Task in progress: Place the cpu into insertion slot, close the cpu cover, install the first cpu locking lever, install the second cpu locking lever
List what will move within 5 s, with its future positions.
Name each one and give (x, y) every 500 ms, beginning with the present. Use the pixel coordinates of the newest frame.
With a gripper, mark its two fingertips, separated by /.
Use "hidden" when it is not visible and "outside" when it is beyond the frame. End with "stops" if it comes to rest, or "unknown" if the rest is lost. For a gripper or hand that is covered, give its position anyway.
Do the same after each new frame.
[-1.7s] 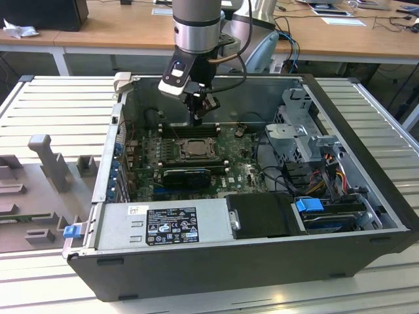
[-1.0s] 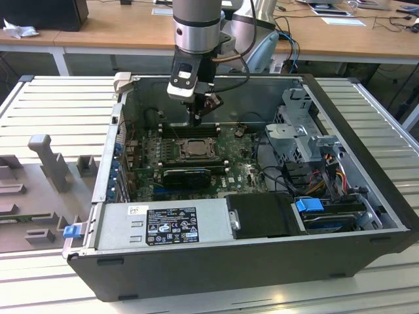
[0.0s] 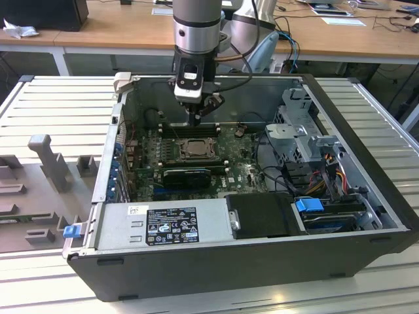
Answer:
gripper: (194, 132)/(194, 132) (194, 132)/(194, 132) (194, 132)/(193, 132) (193, 132)/(193, 132) (193, 132)/(193, 132) (193, 132)/(193, 132) (193, 132)/(192, 132) (192, 132)/(192, 132) (192, 132)/(192, 132) (190, 132)/(190, 132) (178, 133)/(178, 133)

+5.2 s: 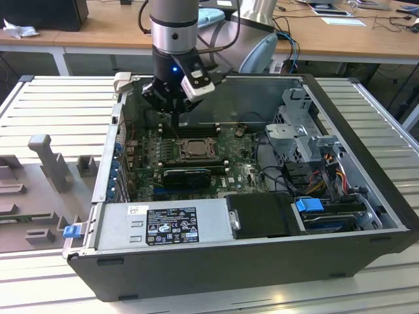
metal CPU locking lever: (175, 132) (175, 132) (175, 132) (175, 132) (179, 132) (188, 133) (192, 133) (192, 133) (193, 135) stops
gripper: (174, 133)/(173, 133) (164, 135)/(163, 135) (161, 135)/(161, 135) (160, 131)/(160, 131) (171, 130)/(171, 130) (184, 130)/(184, 130) (188, 130)/(188, 130) (194, 132)/(194, 132) (196, 135)/(196, 135) (198, 137)/(198, 137) (200, 139)/(199, 139)

